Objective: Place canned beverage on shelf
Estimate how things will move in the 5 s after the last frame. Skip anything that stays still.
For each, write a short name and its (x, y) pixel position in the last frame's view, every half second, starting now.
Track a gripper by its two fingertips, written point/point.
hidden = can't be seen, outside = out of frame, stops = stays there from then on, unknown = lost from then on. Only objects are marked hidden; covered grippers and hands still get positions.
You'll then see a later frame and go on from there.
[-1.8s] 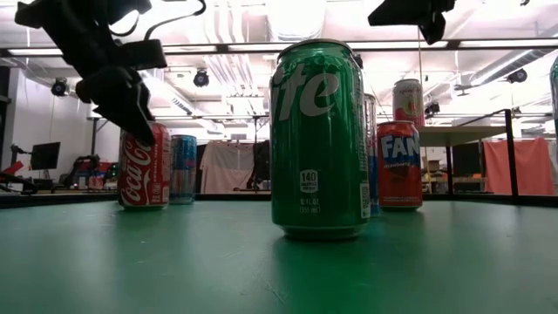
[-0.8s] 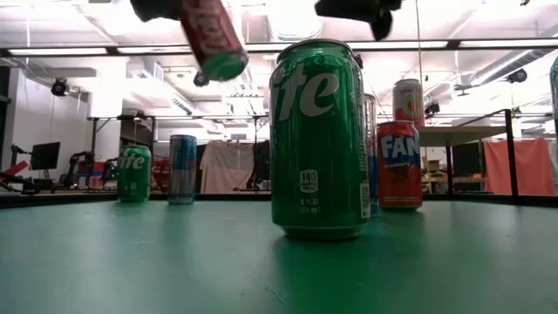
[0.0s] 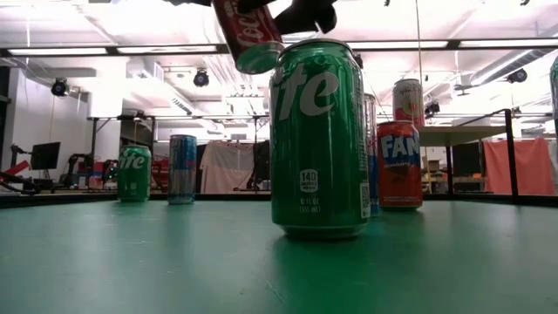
red Coca-Cola can: (248, 28) (253, 25) (297, 13) (331, 45) (331, 67) hidden hidden hidden hidden hidden hidden
robot's left gripper: (238, 8)/outside (239, 2)/outside outside outside outside outside outside outside (211, 4)/outside (208, 25)/(212, 8) (205, 34)/(207, 25)
robot's right gripper: (240, 8)/(263, 33) (244, 18)/(261, 35) (287, 4)/(301, 20) (324, 40)/(339, 54) (323, 64)/(340, 74) (314, 91)/(332, 97) (309, 103)/(328, 108) (309, 101)/(334, 107) (319, 70)/(342, 80) (317, 37)/(333, 46) (339, 38)/(339, 39)

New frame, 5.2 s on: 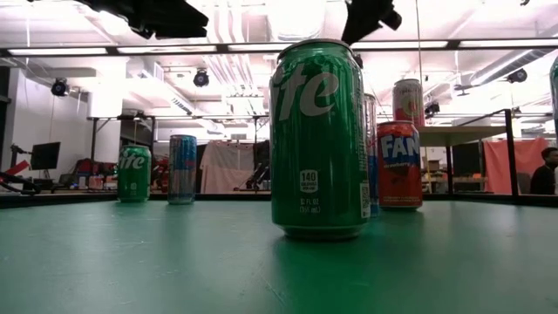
robot's right gripper: (342, 51)/(342, 51) (344, 80)/(344, 80) (342, 80)/(342, 80) (330, 84)/(330, 84) (328, 85)/(328, 85) (316, 78)/(316, 78) (321, 81)/(321, 81) (323, 82)/(323, 82) (323, 83)/(323, 83) (314, 95)/(314, 95) (318, 92)/(318, 92)

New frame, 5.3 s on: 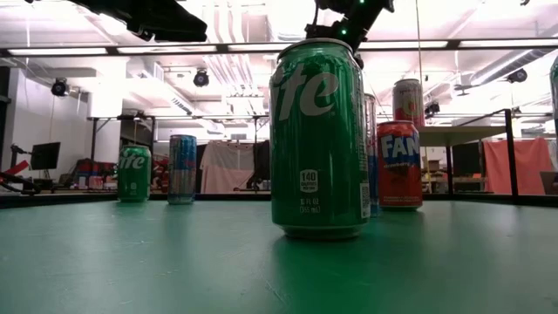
robot's left gripper: (205, 37)/(205, 31) (205, 38)/(205, 31) (204, 38)/(205, 31) (204, 38)/(205, 31) (204, 38)/(205, 32) (204, 38)/(205, 32) (204, 40)/(206, 30) (210, 54)/(215, 39) (241, 57)/(251, 43) (256, 43)/(266, 32) (255, 44)/(264, 35)
robot's right gripper: (316, 92)/(316, 92) (313, 90)/(313, 90) (318, 93)/(318, 93) (317, 93)/(318, 93) (315, 99)/(315, 99) (313, 80)/(313, 80) (315, 42)/(315, 42) (332, 46)/(332, 46) (335, 82)/(335, 82) (330, 59)/(330, 59) (327, 62)/(327, 62)

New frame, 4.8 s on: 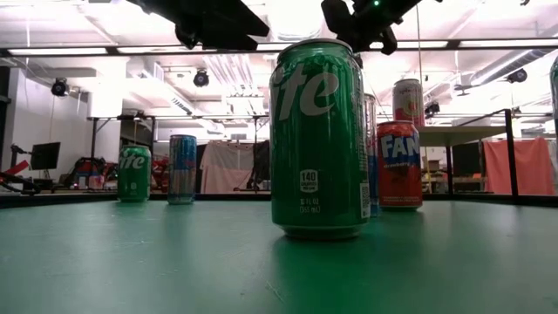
robot's left gripper: (255, 45)/(265, 34) (249, 35)/(255, 30) (237, 43)/(241, 41) (236, 47)/(239, 45) (233, 54)/(236, 46) (224, 62)/(225, 30) (253, 47)/(251, 12) (277, 82)/(276, 51) (280, 78)/(271, 42) (276, 86)/(265, 48) (288, 111)/(284, 82)
robot's right gripper: (330, 56)/(330, 56) (312, 80)/(312, 80) (305, 96)/(305, 96) (304, 96)/(304, 96) (305, 48)/(305, 48) (315, 12)/(315, 12) (319, 5)/(319, 5) (324, 3)/(324, 3) (324, 3)/(324, 3) (321, 10)/(321, 10) (320, 11)/(320, 11)

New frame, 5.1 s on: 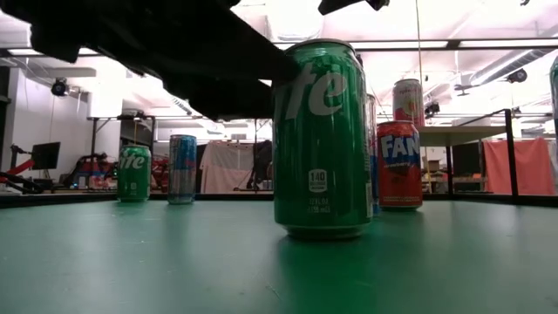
green Sprite can: (322, 140) (310, 102) (299, 64) (286, 31) (266, 14) (251, 0) (247, 1) (276, 15) (312, 39) (338, 64) (364, 88)
robot's left gripper: (298, 108)/(294, 77) (323, 129)/(330, 100) (320, 108)/(327, 84) (276, 4)/outside outside outside outside outside outside stops
robot's right gripper: (320, 11)/(320, 11) (321, 11)/(321, 11) (322, 5)/(322, 5) outside (292, 6)/(294, 21) outside/(261, 4) outside/(250, 2) (268, 8)/(278, 22) (331, 59)/(345, 66) (357, 93)/(374, 97) (359, 102)/(378, 104)

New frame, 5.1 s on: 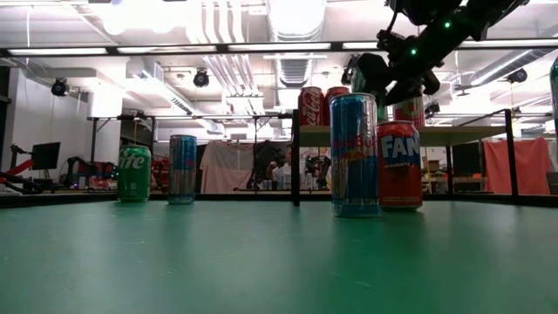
green Sprite can: (369, 93) (372, 96) (372, 97) (372, 97) (372, 97) (372, 98) (372, 101) (373, 102) stops
robot's right gripper: (359, 102)/(379, 104) (359, 103)/(381, 106) (359, 88)/(381, 92) (348, 31)/(369, 43) (361, 42)/(370, 48) (371, 71)/(372, 71) (377, 77)/(377, 77) (373, 77)/(373, 77) (375, 79)/(375, 79) (375, 80)/(375, 80) (365, 78)/(365, 78)

